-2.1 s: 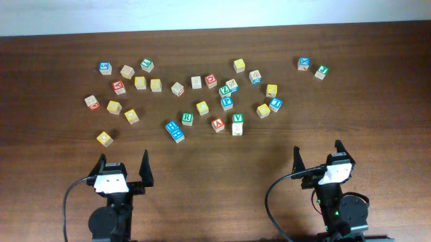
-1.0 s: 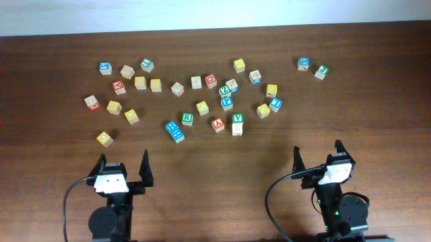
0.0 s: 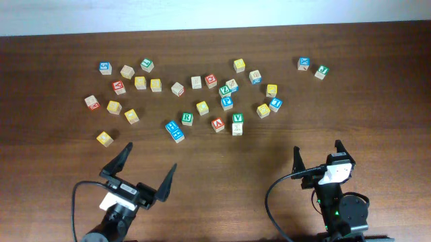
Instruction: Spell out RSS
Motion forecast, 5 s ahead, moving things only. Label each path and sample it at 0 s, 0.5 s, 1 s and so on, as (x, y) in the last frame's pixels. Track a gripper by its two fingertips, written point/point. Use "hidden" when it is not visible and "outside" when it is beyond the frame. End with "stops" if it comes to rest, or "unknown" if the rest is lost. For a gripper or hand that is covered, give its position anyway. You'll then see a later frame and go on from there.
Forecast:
robot's left gripper: (132, 143)/(170, 162) (124, 123)/(162, 134) (146, 117)/(175, 120) (157, 105)/(190, 105) (164, 99)/(194, 103) (168, 106)/(197, 110) (175, 115)/(200, 120) (179, 117)/(198, 120) (183, 118)/(194, 120) (184, 118)/(192, 120) (184, 121)/(191, 122)

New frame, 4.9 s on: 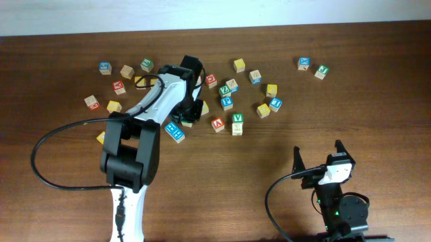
green R letter block: (187, 120) (187, 112) hidden hidden hidden hidden (204, 168) stops
robot's left gripper: (184, 119)/(191, 121) (185, 112)/(192, 113) (166, 98)/(175, 100) (177, 152)/(183, 152) (197, 169)/(203, 168) (199, 167)/(207, 166) (199, 167)/(208, 166) (192, 143)/(211, 142) (66, 134)/(97, 110) (83, 136)/(111, 112) (76, 98)/(104, 78)

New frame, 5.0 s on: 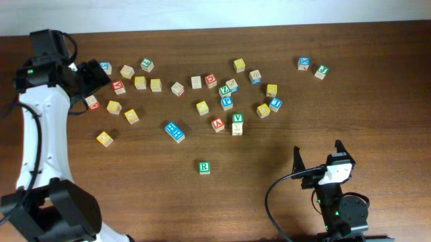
yellow S letter block: (114, 108) (114, 108) (114, 108) (114, 108) (115, 108) (117, 105) (146, 116) (213, 149) hidden hidden (219, 165)
robot's left gripper: (76, 98)/(104, 78) (97, 100)/(126, 98) (105, 102)/(126, 101) (110, 109)/(125, 108) (112, 107)/(122, 107) (114, 107)/(120, 107) (137, 104)/(142, 102) (213, 150)/(219, 150) (216, 163)/(222, 163) stops

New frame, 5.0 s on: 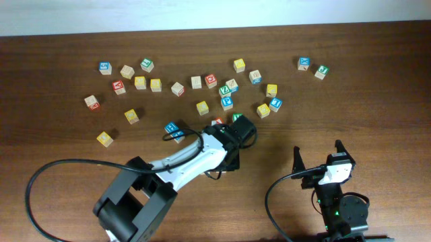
yellow S letter block: (156, 85) hidden (156, 85) (156, 85) hidden hidden hidden hidden (230, 153) (232, 159) (231, 160)
robot's left gripper: (214, 163)/(225, 163) (200, 120)/(213, 119) (140, 71)/(159, 69) (144, 82)/(159, 81) (150, 84)/(162, 83) (152, 83)/(159, 82) (153, 86)/(158, 85) (184, 99)/(189, 98) (229, 154)/(234, 155) (229, 156)/(235, 156) (227, 159)/(232, 158)

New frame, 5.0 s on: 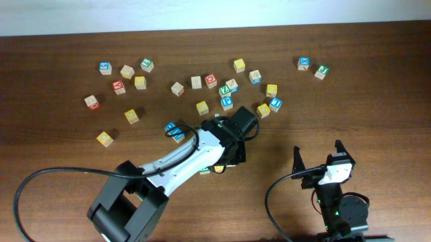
robot's left gripper: (227, 159)/(232, 158) (231, 160)/(237, 159) (231, 160)/(236, 160) (226, 165)/(237, 164) (229, 155)/(241, 154) (132, 96)/(160, 86) (99, 131)/(130, 112) (103, 132)/(133, 113) (115, 133)/(128, 126) (171, 162)/(171, 162) (188, 170)/(188, 170)
robot's right gripper: (296, 147)/(331, 143) (296, 148)/(331, 143) (297, 147)/(331, 143) (297, 147)/(331, 143) (296, 147)/(331, 143) (297, 147)/(331, 143) (265, 172)/(289, 150) (281, 175)/(306, 137) (262, 144)/(285, 137) (269, 158)/(269, 158) (259, 157)/(259, 157)

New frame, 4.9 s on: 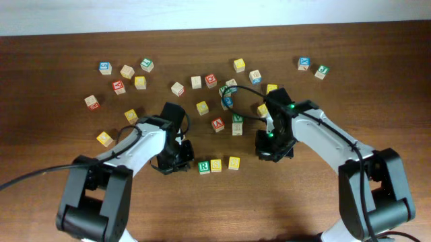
yellow S letter block: (234, 163) (232, 163) (228, 164) (226, 164) stops
robot's left gripper: (186, 169)/(186, 169) (191, 170)/(191, 170) (198, 169)/(198, 169) (198, 166)/(198, 166) (197, 168)/(197, 168) (180, 167)/(180, 167) (170, 155)/(170, 155) (192, 164)/(192, 164) (195, 164)/(195, 164) (190, 166)/(190, 166) (152, 150)/(153, 149)
robot's right gripper: (260, 157)/(261, 157) (243, 163)/(243, 163) (233, 164)/(233, 164) (233, 165)/(233, 165) (232, 163)/(233, 163) (236, 165)/(240, 166) (241, 159)/(244, 159) (233, 165)/(234, 165) (231, 165)/(231, 165) (232, 164)/(236, 165) (233, 139)/(233, 139)

